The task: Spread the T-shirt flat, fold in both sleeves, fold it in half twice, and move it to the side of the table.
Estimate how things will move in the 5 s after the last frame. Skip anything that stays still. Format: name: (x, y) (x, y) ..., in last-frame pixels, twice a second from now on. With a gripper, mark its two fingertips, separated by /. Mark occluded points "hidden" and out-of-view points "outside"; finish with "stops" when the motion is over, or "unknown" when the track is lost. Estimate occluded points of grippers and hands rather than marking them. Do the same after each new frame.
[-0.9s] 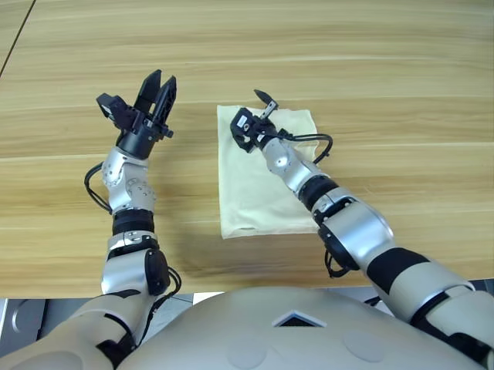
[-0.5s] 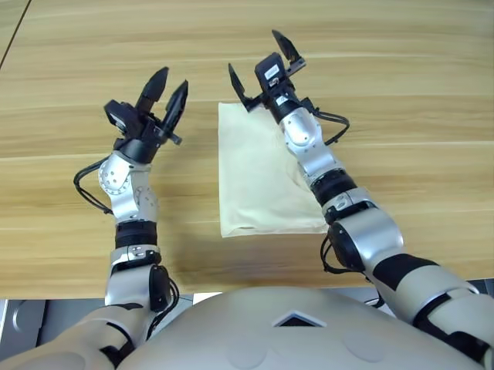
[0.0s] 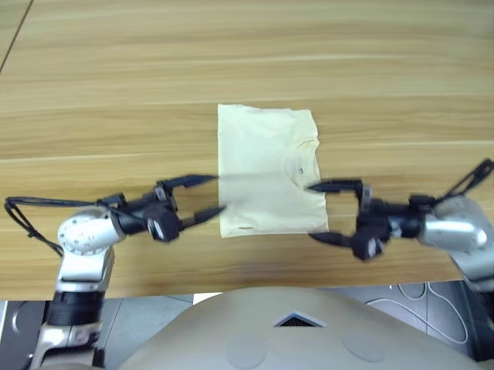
pale yellow T-shirt: (269, 172) (269, 172) (269, 172) (269, 172) (269, 172) (269, 171) (267, 174) (265, 186) (262, 190) (257, 173) (252, 156)
left gripper: (219, 177)/(227, 206) (218, 214)/(214, 245) (225, 204)/(220, 232) (232, 210)/(223, 237) (233, 209)/(224, 235) (231, 218)/(225, 233) (227, 228)/(223, 235) (223, 235)/(220, 241) (219, 221)/(217, 228) (214, 176)/(215, 182) (210, 131)/(212, 136)
right gripper: (308, 234)/(306, 187) (319, 240)/(310, 203) (319, 235)/(312, 199) (320, 231)/(315, 207) (321, 227)/(315, 215) (321, 224)/(314, 216) (320, 227)/(313, 219) (324, 232)/(317, 224) (323, 221)/(317, 212) (310, 184)/(305, 175) (296, 146)/(294, 139)

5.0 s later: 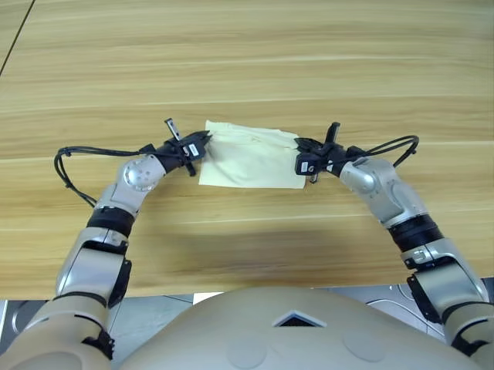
pale yellow T-shirt: (252, 156) (253, 148) (253, 148) (256, 166) (263, 196) (269, 213) (270, 203) (266, 197) (412, 168) (462, 171) (465, 175)
left gripper: (210, 131)/(212, 136) (178, 75)/(192, 78) (161, 52)/(197, 66) (164, 59)/(208, 84) (165, 63)/(210, 87) (168, 68)/(212, 92) (172, 73)/(215, 96) (174, 76)/(216, 99) (152, 97)/(195, 110) (134, 118)/(174, 121) (125, 121)/(163, 116)
right gripper: (296, 146)/(294, 139) (297, 118)/(311, 108) (264, 139)/(277, 111) (238, 173)/(244, 132) (230, 195)/(234, 152) (226, 198)/(232, 155) (228, 192)/(237, 149) (223, 199)/(228, 157) (391, 138)/(432, 121) (440, 131)/(491, 124) (369, 117)/(409, 118)

